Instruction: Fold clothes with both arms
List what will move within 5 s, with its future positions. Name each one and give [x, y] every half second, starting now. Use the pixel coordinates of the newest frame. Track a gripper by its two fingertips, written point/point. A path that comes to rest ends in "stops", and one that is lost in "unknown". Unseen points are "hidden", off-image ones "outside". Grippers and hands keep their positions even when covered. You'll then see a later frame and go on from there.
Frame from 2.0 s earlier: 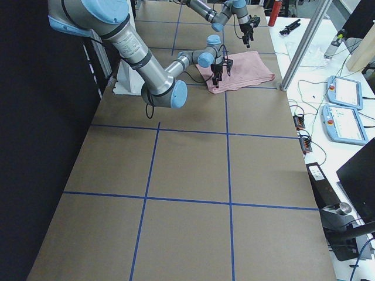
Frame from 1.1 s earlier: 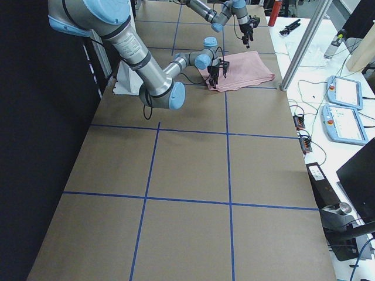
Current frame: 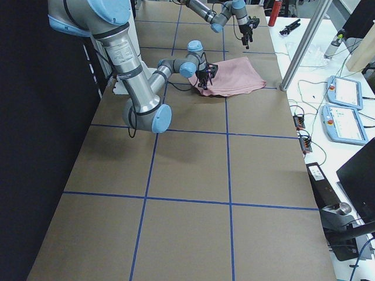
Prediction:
pink cloth: [229, 78] [220, 81] [211, 84] [209, 84] [209, 84] [209, 84] [209, 84] [209, 84] [209, 84] [208, 84] [203, 83]
robot's left gripper: [251, 44]/[247, 50] [249, 46]/[245, 52] [226, 47]/[224, 51] [192, 52]/[193, 54] [177, 63]/[178, 65] [173, 66]/[174, 68] [170, 67]/[171, 69] stops
robot's right gripper: [205, 89]/[205, 90] [183, 88]/[183, 89] [178, 89]/[178, 89] stops

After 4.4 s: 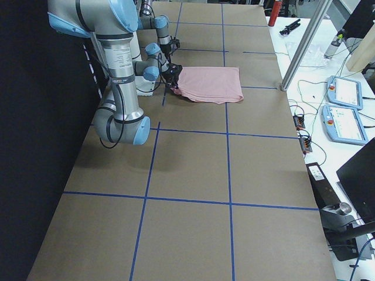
pink cloth: [209, 84] [204, 84] [200, 83] [198, 84] [197, 85] [196, 87] [198, 88] stops
robot's left gripper: [170, 69]/[171, 70] [170, 69]/[170, 69] [167, 56]/[167, 56] [164, 43]/[164, 44] [183, 50]/[183, 50] [196, 55]/[196, 55] [219, 57]/[219, 60] [226, 52]/[225, 58] [225, 46]/[222, 53] [229, 25]/[223, 33] outside/[229, 3]
robot's right gripper: [178, 88]/[178, 89] [178, 88]/[178, 89] [174, 80]/[174, 81] [166, 70]/[165, 71] [180, 74]/[179, 74] [196, 82]/[195, 83] [219, 89]/[217, 93] [230, 90]/[228, 99] [231, 90]/[231, 100] [233, 105]/[236, 118] [232, 147]/[240, 164]

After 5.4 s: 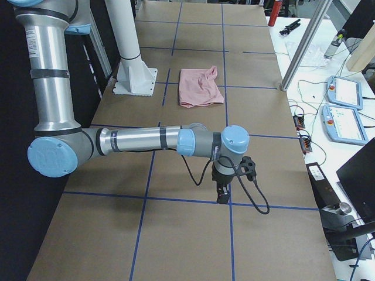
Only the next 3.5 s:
robot's right gripper: [215, 180]/[220, 200] [202, 190]/[202, 211] stops

